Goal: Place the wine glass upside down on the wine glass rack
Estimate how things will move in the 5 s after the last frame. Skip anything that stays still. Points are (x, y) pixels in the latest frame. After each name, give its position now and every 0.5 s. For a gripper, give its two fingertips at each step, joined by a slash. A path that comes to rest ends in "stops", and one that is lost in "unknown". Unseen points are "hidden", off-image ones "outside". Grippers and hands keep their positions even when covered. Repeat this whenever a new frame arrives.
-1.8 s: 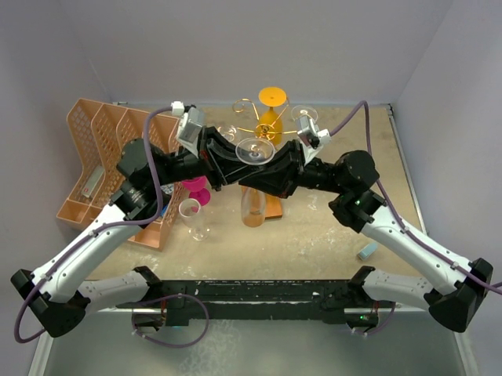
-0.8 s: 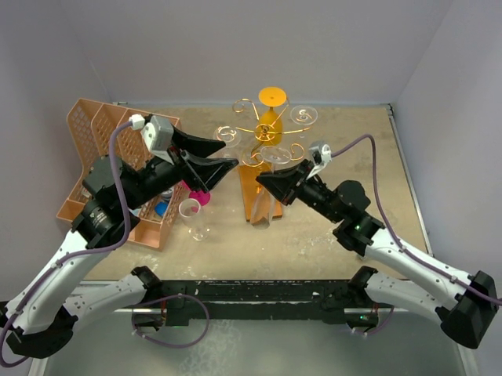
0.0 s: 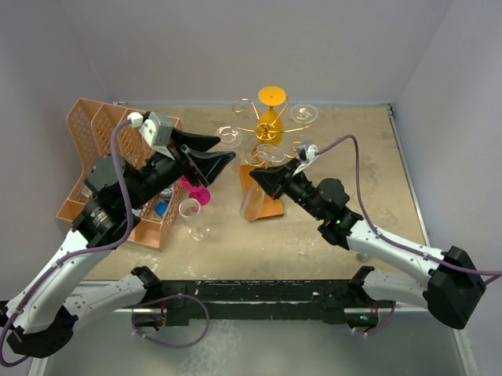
clear champagne flute: (258, 190) (254, 182) (258, 176) (258, 177) (258, 177) (257, 178) (259, 179) (263, 179) (260, 172) (260, 174) (260, 177)
robot's left gripper: (220, 138)/(233, 151) (219, 137)/(232, 150) (218, 135)/(232, 147) (218, 134)/(233, 145) (218, 133)/(233, 144) (220, 133)/(235, 142) (220, 133)/(235, 142) (218, 133)/(234, 141) (205, 137)/(224, 143) (187, 163)/(206, 164) (192, 171)/(204, 170)
robot's right gripper: (253, 170)/(254, 169) (250, 163)/(251, 162) (255, 158)/(257, 157) (254, 159)/(256, 158) (251, 161)/(253, 160) (247, 163)/(248, 162) (250, 166)/(251, 165) (256, 165)/(257, 164) (254, 169)/(265, 161) (266, 182)/(278, 172) (289, 177)/(301, 168)

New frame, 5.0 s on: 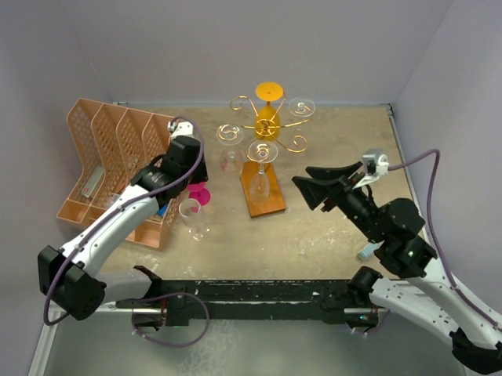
pink wine glass: (196, 187) (196, 189) (194, 181) (170, 142) (166, 78) (241, 56) (255, 51) (257, 60) (257, 70) (272, 79) (342, 88)
robot's left gripper: (193, 172)/(204, 170) (203, 176)/(207, 176) (203, 170)/(204, 170) (170, 134)/(172, 134) (151, 72)/(152, 72) (214, 49)/(214, 49) (225, 47)/(225, 47) (223, 58)/(223, 58) (224, 75)/(224, 74) (228, 88)/(226, 84) (233, 93)/(234, 90)
robot's right gripper: (293, 175)/(305, 167) (315, 169)/(323, 163) (315, 166)/(323, 161) (320, 160)/(327, 158) (317, 140)/(318, 138) (300, 103)/(295, 103) (272, 51)/(266, 63) (274, 47)/(271, 57) (276, 53)/(275, 56) (285, 60)/(285, 61) (378, 65)/(378, 65)

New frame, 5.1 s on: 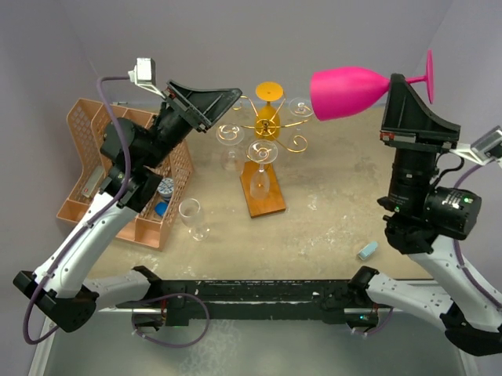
pink wine glass: (366, 90) (356, 126) (344, 154) (331, 160) (321, 161) (322, 156) (323, 150) (319, 147) (314, 146) (305, 146) (297, 146)
robot's left gripper: (238, 92)/(240, 90) (279, 102)/(282, 100) (309, 115)/(313, 111) (319, 132)/(325, 124) (319, 134)/(321, 130) (316, 134)/(316, 134) (324, 114)/(324, 113) (320, 115)/(321, 114) (306, 116)/(307, 115) (300, 117)/(301, 116) (293, 114)/(293, 114)
robot's right gripper: (392, 72)/(392, 72) (369, 112)/(370, 112) (351, 138)/(351, 138) (334, 143)/(334, 143) (322, 147)/(322, 147) (313, 154)/(324, 148) (365, 172)/(379, 159) (381, 178)/(394, 163) (391, 179)/(403, 163) stops

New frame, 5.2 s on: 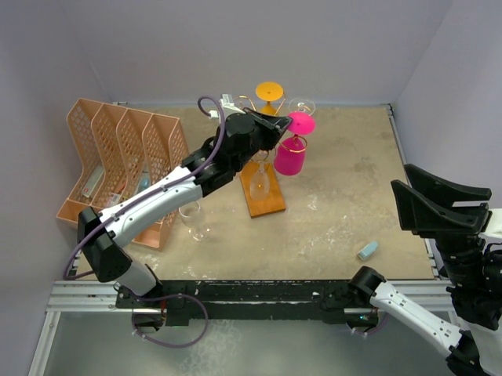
pink wine glass: (293, 146) (288, 148) (289, 153) (295, 156) (293, 150) (300, 158) (301, 163) stops
robot's left gripper: (289, 120)/(289, 119) (284, 121)/(284, 120) (288, 127)/(288, 126) (297, 130)/(297, 130) (298, 126)/(299, 126) (288, 122)/(292, 120) (267, 116)/(279, 113) (183, 144)/(203, 141) (190, 197)/(207, 196) (194, 203)/(202, 203) (201, 204)/(202, 203)
robot's right gripper: (393, 175)/(405, 161) (392, 175)/(404, 161) (392, 173)/(404, 159) (388, 170)/(399, 158) (387, 170)/(398, 158) (386, 170)/(398, 158) (350, 159)/(362, 148) (297, 143)/(311, 138) (287, 141)/(300, 140) (296, 141)/(308, 139) (297, 140)/(309, 137)

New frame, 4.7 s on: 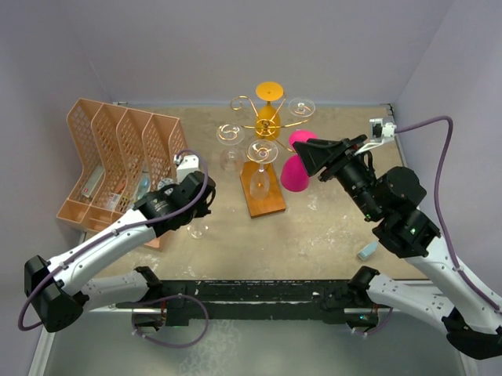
clear wine glass: (192, 217) (187, 204) (145, 152) (144, 104) (193, 83) (208, 72) (216, 73) (224, 81) (236, 95) (229, 92) (205, 81)
robot's left gripper: (200, 204)/(202, 204) (197, 192)/(199, 192) (142, 146)/(144, 145) (133, 105)/(134, 104) (187, 86)/(188, 85) (184, 79)/(185, 78) (196, 82)/(196, 82) (188, 96)/(192, 95) (163, 133)/(174, 130) (170, 115)/(179, 111) (176, 97)/(177, 90)
robot's right gripper: (296, 141)/(308, 138) (298, 137)/(309, 134) (281, 127)/(289, 124) (268, 113)/(270, 110) (233, 86)/(232, 89) (228, 65)/(226, 72) (221, 58)/(220, 62) (224, 58)/(224, 58) (252, 72)/(253, 72) (225, 76)/(225, 76) (195, 72)/(195, 72)

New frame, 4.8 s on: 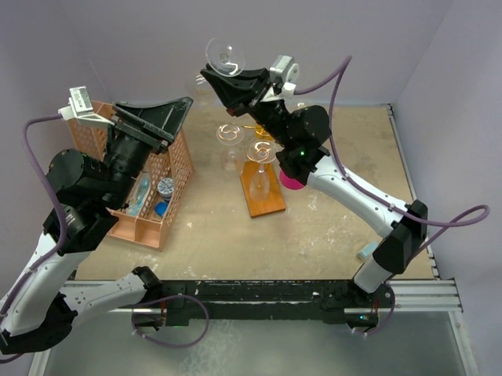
clear wine glass: (210, 78) (194, 89) (185, 98) (184, 99) (189, 89) (205, 101) (215, 116) (228, 118) (239, 111) (239, 105) (236, 107)
robot's left gripper: (184, 104)/(189, 98) (166, 85)/(168, 75) (182, 91)/(187, 85) (182, 88)/(183, 87) (188, 70)/(188, 70) (209, 77)/(210, 77) (221, 99)/(222, 98) (231, 101)/(231, 100) (241, 93)/(241, 92) (235, 87)/(235, 86) (233, 90)/(233, 89)
robot's right gripper: (204, 67)/(204, 67) (183, 85)/(184, 84) (179, 92)/(179, 91) (176, 98)/(179, 91) (206, 107)/(226, 78) (248, 147)/(266, 114) (281, 160)/(297, 123) (305, 168)/(320, 128) (302, 166)/(314, 128) stops

